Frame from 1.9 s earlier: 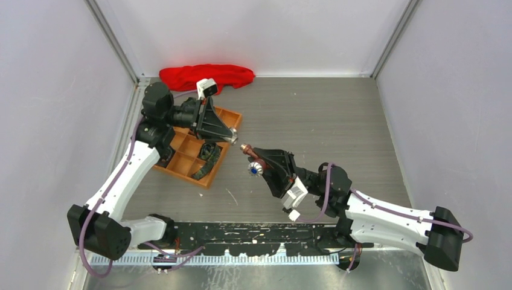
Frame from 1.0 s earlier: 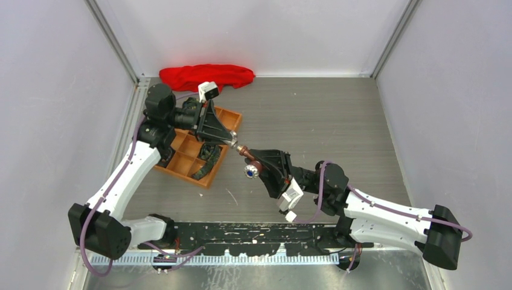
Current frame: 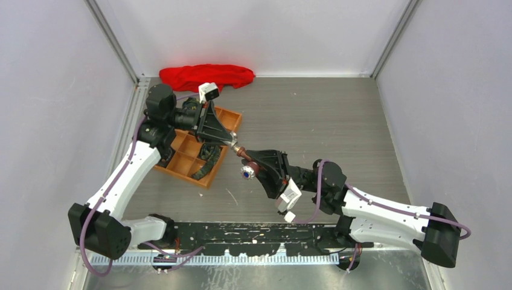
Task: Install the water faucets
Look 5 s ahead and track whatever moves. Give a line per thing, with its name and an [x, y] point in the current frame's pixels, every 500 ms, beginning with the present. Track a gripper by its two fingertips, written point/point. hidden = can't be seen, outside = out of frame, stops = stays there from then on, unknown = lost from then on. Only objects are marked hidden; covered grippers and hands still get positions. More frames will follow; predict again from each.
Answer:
brown faucet with chrome knob: [250, 163] [250, 163] [250, 163] [250, 163] [250, 163] [250, 163] [250, 162] [254, 158] [256, 154] [258, 147] [259, 139]
robot's right gripper: [242, 159]/[245, 152] [242, 159]/[245, 152] [244, 159]/[247, 151] [243, 159]/[246, 152] [242, 160]/[245, 153] [241, 159]/[244, 152] [242, 158]/[246, 151] [244, 155]/[249, 147] [245, 152]/[250, 144] [246, 148]/[251, 140] [249, 140]/[253, 133]

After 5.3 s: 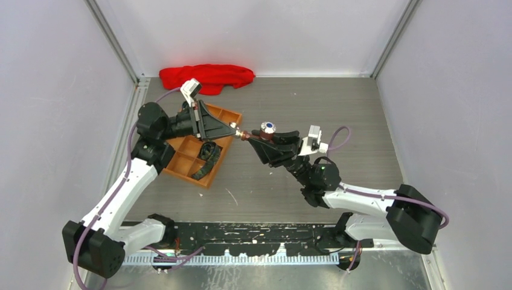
brown faucet with chrome knob: [260, 135] [257, 126] [255, 120] [254, 128] [254, 129] [257, 124] [258, 128] [260, 138] [259, 142] [257, 142] [255, 143]
robot's right gripper: [250, 136]/[253, 129] [246, 130]/[248, 126] [243, 120]/[243, 121] [242, 128]/[243, 133] [247, 128]/[251, 143] [261, 134]/[276, 137] [272, 155]/[288, 134] [264, 149]/[276, 127] [261, 143]/[263, 138] [259, 146]/[261, 142] [254, 145]/[255, 148]

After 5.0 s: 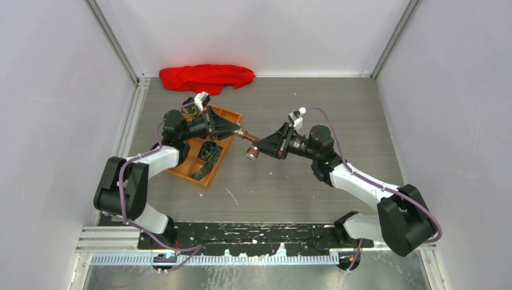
robot's right gripper: [254, 145]/[255, 148] [254, 144]/[258, 156] [255, 145]/[263, 153] [251, 133]/[252, 138] [263, 136]/[276, 124] [253, 163]/[265, 142] [256, 150]/[262, 141] [260, 134]/[261, 137] [267, 134]/[279, 137] [254, 155]/[270, 137] [249, 149]/[263, 130]

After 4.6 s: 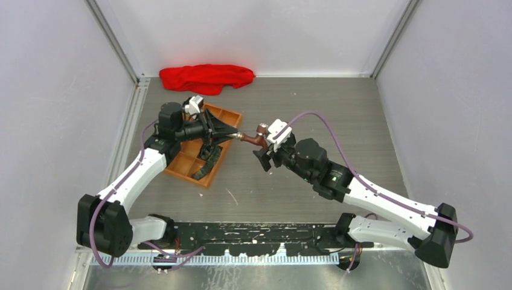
robot's right gripper: [254, 151]/[270, 134] [248, 150]/[260, 131] [250, 145]/[259, 132] [252, 145]/[258, 136] [249, 156]/[252, 152] [248, 158]/[252, 156] [250, 160]/[255, 162] [253, 153]/[259, 153] [244, 157]/[248, 154] [243, 138]/[254, 129] [254, 151]/[270, 137]

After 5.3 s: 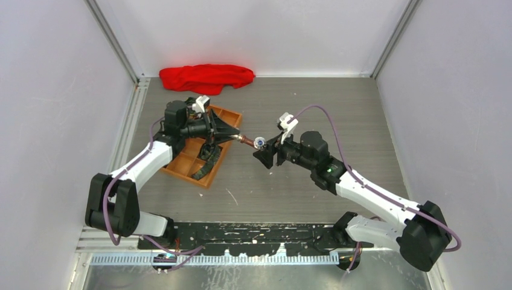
robot's right gripper: [254, 153]/[265, 143] [256, 144]/[258, 143] [257, 141]/[259, 147] [257, 138]/[257, 144] [258, 140]/[268, 136] [244, 160]/[259, 140] [254, 148]/[258, 143] [255, 151]/[258, 147] [253, 145]/[253, 150] [255, 140]/[263, 141] [247, 166]/[261, 143]

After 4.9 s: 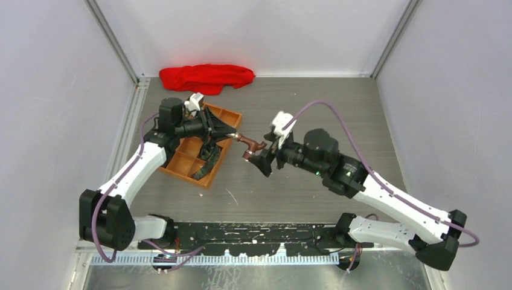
brown faucet with chrome knob: [251, 146] [251, 145] [251, 145] [251, 141] [252, 140] [251, 145] [253, 141] [253, 139] [253, 140] [255, 137] [255, 136]
robot's right gripper: [249, 157]/[264, 136] [254, 168]/[263, 148] [254, 155]/[260, 144] [256, 149]/[258, 147] [254, 146]/[259, 141] [245, 149]/[258, 136] [248, 140]/[256, 132] [246, 135]/[251, 134] [246, 141]/[257, 141] [249, 145]/[253, 145] [252, 143]/[252, 146]

